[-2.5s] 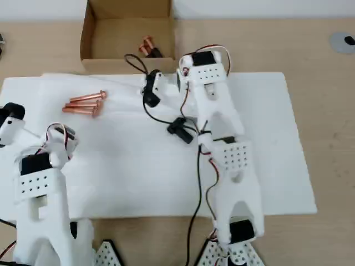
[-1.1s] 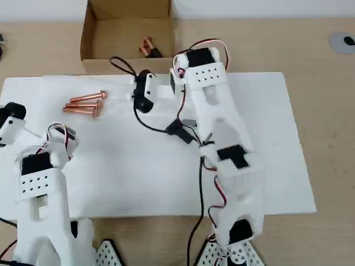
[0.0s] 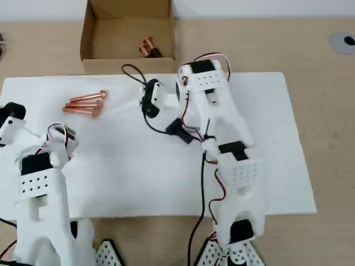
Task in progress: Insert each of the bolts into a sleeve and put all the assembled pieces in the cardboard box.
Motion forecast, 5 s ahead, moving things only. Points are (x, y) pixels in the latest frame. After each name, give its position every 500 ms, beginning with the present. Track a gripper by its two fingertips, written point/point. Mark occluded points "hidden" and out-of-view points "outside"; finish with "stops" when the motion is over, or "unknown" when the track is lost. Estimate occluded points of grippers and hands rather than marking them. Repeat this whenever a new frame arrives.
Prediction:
left gripper: (64, 141)/(71, 140) (64, 141)/(71, 140) (64, 141)/(71, 140) (64, 141)/(71, 140) (63, 137)/(69, 135) (60, 130)/(67, 128) (58, 124)/(64, 121) (64, 121)/(71, 122) (76, 119)/(83, 126) (83, 119)/(90, 128) (74, 123)/(81, 135)
right gripper: (202, 126)/(208, 107) (201, 120)/(206, 104) (201, 118)/(206, 105) (202, 119)/(207, 108) (203, 115)/(208, 106) (205, 109)/(210, 101) (206, 103)/(212, 95) (208, 109)/(214, 101) (209, 128)/(217, 120) (212, 159)/(220, 151) (212, 163)/(220, 155)

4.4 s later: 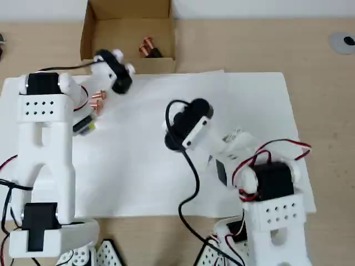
left gripper: (84, 119)/(92, 127) (76, 122)/(83, 133) (76, 119)/(83, 132) (77, 114)/(83, 128) (77, 110)/(82, 125) (80, 108)/(84, 124) (84, 108)/(88, 123) (87, 106)/(92, 119) (92, 103)/(99, 113) (96, 102)/(103, 110) (91, 105)/(98, 121)
right gripper: (212, 158)/(220, 151) (212, 162)/(220, 154) (212, 163)/(220, 155) (212, 163)/(220, 155) (212, 163)/(220, 156) (214, 163)/(222, 155) (218, 163)/(225, 155) (217, 161)/(225, 153) (214, 155)/(222, 147) (212, 150)/(220, 143) (209, 154)/(217, 146)

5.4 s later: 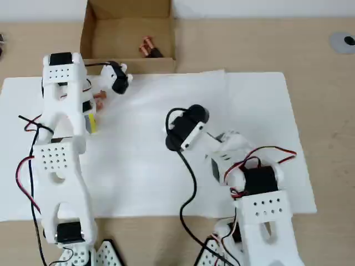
copper bolt: (82, 112) (83, 111) (80, 104) (59, 101) (37, 114) hidden hidden (47, 115) (51, 108) (71, 99) (102, 91)
black sleeve: hidden hidden hidden hidden hidden hidden hidden (143, 109) (139, 108) (141, 118) (144, 124)
left gripper: (88, 108)/(94, 130) (88, 106)/(93, 124) (88, 99)/(92, 108) (76, 94)/(81, 101) (57, 98)/(64, 104) (59, 84)/(67, 83) (46, 91)/(57, 87) (40, 104)/(53, 98) (43, 99)/(56, 91) (60, 84)/(76, 77) (85, 76)/(101, 66)
right gripper: (207, 156)/(215, 149) (207, 156)/(215, 149) (207, 157)/(215, 149) (204, 156)/(211, 149) (187, 154)/(195, 146) (184, 144)/(192, 137) (185, 125)/(195, 119) (146, 116)/(157, 110) (133, 113)/(145, 108) (135, 124)/(147, 118) (138, 129)/(150, 123)

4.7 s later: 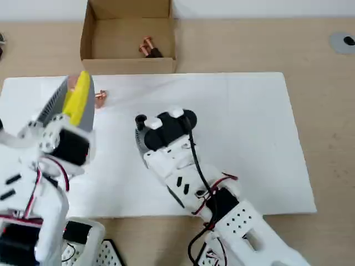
copper bolt: (81, 95) (113, 96) (122, 97) (130, 96) (135, 97) (135, 98) (129, 94) (127, 96) (129, 100) (129, 102) (133, 102)
left gripper: (68, 77)/(85, 71) (99, 79)/(114, 70) (109, 79)/(124, 71) (118, 78)/(133, 70) (124, 80)/(139, 73) (124, 80)/(140, 74) (115, 77)/(133, 70) (114, 79)/(132, 73) (117, 83)/(134, 78) (118, 85)/(134, 80) (121, 84)/(138, 79)

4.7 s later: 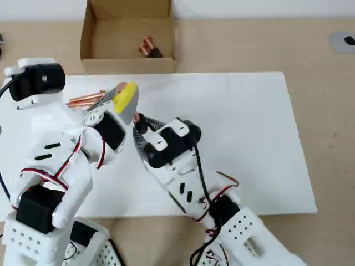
copper bolt: (130, 103) (135, 101) (138, 102) (137, 109) (136, 115) (146, 96) (163, 105) (172, 79) hidden hidden (155, 22)
black sleeve: (141, 124) (141, 124) (142, 124) (141, 126) (140, 124) (149, 109) (166, 113) (174, 88) (152, 42) (152, 13) (155, 24)
left gripper: (118, 86)/(134, 80) (123, 84)/(140, 78) (126, 84)/(142, 79) (125, 93)/(141, 89) (122, 113)/(137, 110) (126, 136)/(136, 136) (118, 129)/(127, 130) (77, 101)/(85, 100) (88, 98)/(95, 100) (87, 95)/(93, 98) (96, 102)/(102, 106)
right gripper: (134, 127)/(147, 117) (135, 128)/(147, 118) (136, 127)/(148, 117) (135, 129)/(145, 118) (135, 127)/(145, 116) (142, 112)/(155, 102) (156, 111)/(171, 102) (165, 89)/(180, 81) (144, 45)/(158, 39) (146, 19)/(159, 15) (149, 27)/(161, 24)

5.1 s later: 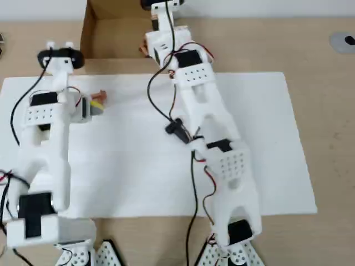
copper bolt: (155, 22) hidden hidden hidden hidden (160, 52) stops
black sleeve: (155, 26) (155, 29) (155, 32) hidden hidden (162, 57) stops
copper bolt with black sleeve: (148, 54) (148, 54) (148, 54) (143, 56) stops
left gripper: (98, 103)/(104, 108) (101, 106)/(108, 112) (104, 110)/(111, 115) (115, 111)/(122, 115) (109, 111)/(115, 116) (105, 121)/(111, 125) (103, 127)/(109, 130) (103, 129)/(109, 133) (102, 126)/(109, 130) (101, 123)/(108, 125) (101, 121)/(108, 123)
right gripper: (150, 29)/(161, 25) (150, 32)/(162, 28) (150, 34)/(163, 31) (154, 41)/(168, 37) (158, 44)/(174, 40) (166, 51)/(180, 44) (183, 97)/(195, 87) (189, 122)/(203, 107) (184, 129)/(198, 114) (177, 133)/(190, 120) (176, 138)/(189, 124)

